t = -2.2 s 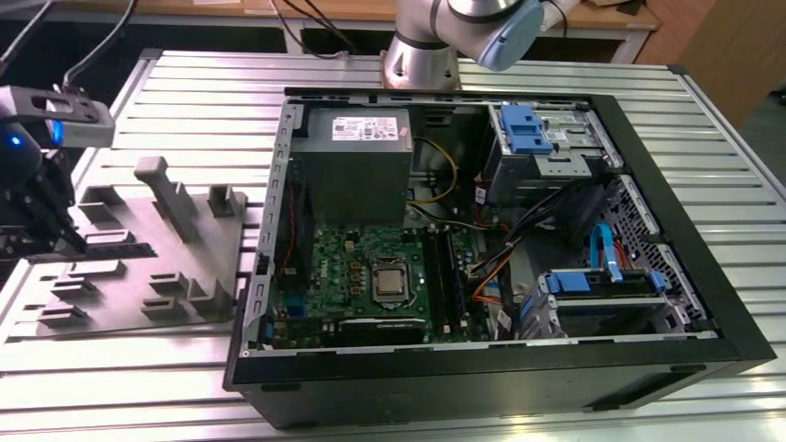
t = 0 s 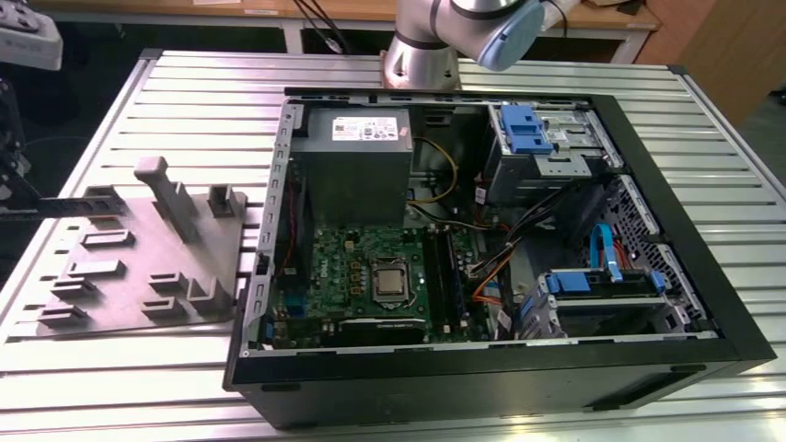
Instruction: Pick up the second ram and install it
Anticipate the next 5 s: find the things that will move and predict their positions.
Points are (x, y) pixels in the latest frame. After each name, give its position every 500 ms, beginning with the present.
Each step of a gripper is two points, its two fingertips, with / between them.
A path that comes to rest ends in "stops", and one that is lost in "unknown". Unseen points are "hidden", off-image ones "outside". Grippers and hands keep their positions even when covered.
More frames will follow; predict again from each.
RAM stick: (52, 209) (40, 198) (28, 187) (16, 176) (7, 168) (4, 166) (4, 166) (15, 166) (34, 167) (64, 168) (93, 168)
gripper: (34, 214)/(34, 215) (24, 204)/(23, 205) (13, 194)/(12, 195) (1, 183)/outside outside outside outside (1, 172)/(1, 173) (24, 172)/(24, 173) (53, 172)/(53, 173) (82, 172)/(81, 174)

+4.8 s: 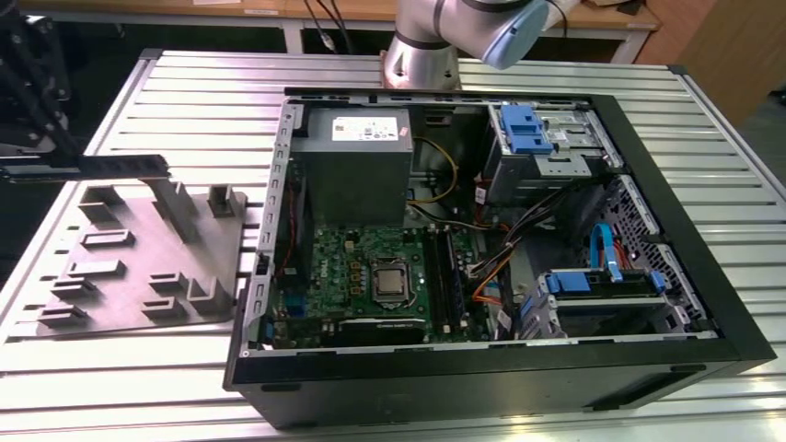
RAM stick: (83, 168) (106, 168) (132, 168) (160, 168) (187, 169) (215, 169) (243, 169) (269, 170) (296, 170) (322, 171) (347, 172)
gripper: (71, 172)/(70, 173) (99, 172)/(99, 174) (128, 172)/(127, 174) (156, 173)/(155, 174) (183, 173)/(183, 174) (211, 173)/(210, 174) (238, 173)/(237, 175) (264, 174)/(264, 175) (291, 174)/(290, 175) (317, 175)/(317, 176) (342, 175)/(342, 176)

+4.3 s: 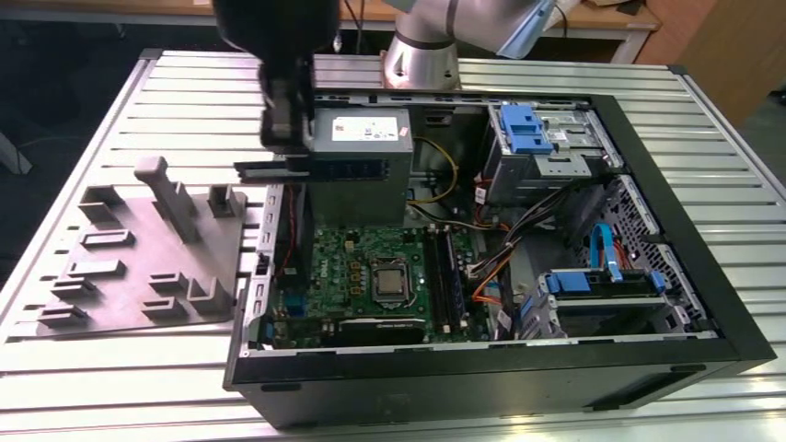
RAM stick: (312, 171) (337, 171) (363, 172) (388, 173) (406, 173) (407, 173) (408, 177) (409, 183) (408, 189) (408, 195) (407, 201)
gripper: (306, 175)/(306, 176) (332, 175)/(332, 176) (358, 175)/(358, 177) (383, 176)/(383, 177) (395, 176)/(396, 177) (396, 177)/(396, 178) (399, 181)/(399, 183) (402, 186)/(402, 187) (401, 192)/(401, 193) (401, 198)/(401, 199) (400, 204)/(400, 205)

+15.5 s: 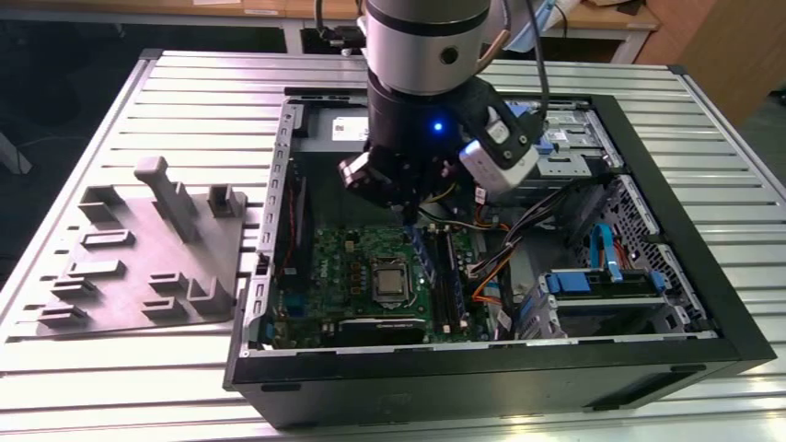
RAM stick: (410, 225) (410, 225) (411, 226) (412, 227) (414, 228) (416, 229) (423, 232) (430, 234) (437, 237) (443, 239) (443, 245)
gripper: (409, 223)/(407, 223) (409, 224)/(408, 224) (410, 225)/(408, 225) (410, 226)/(409, 226) (410, 226)/(409, 226) (418, 226)/(417, 226) (431, 226)/(430, 226) (444, 227)/(443, 227) (444, 232)/(443, 232) (443, 236)/(442, 236) (442, 241)/(441, 241)

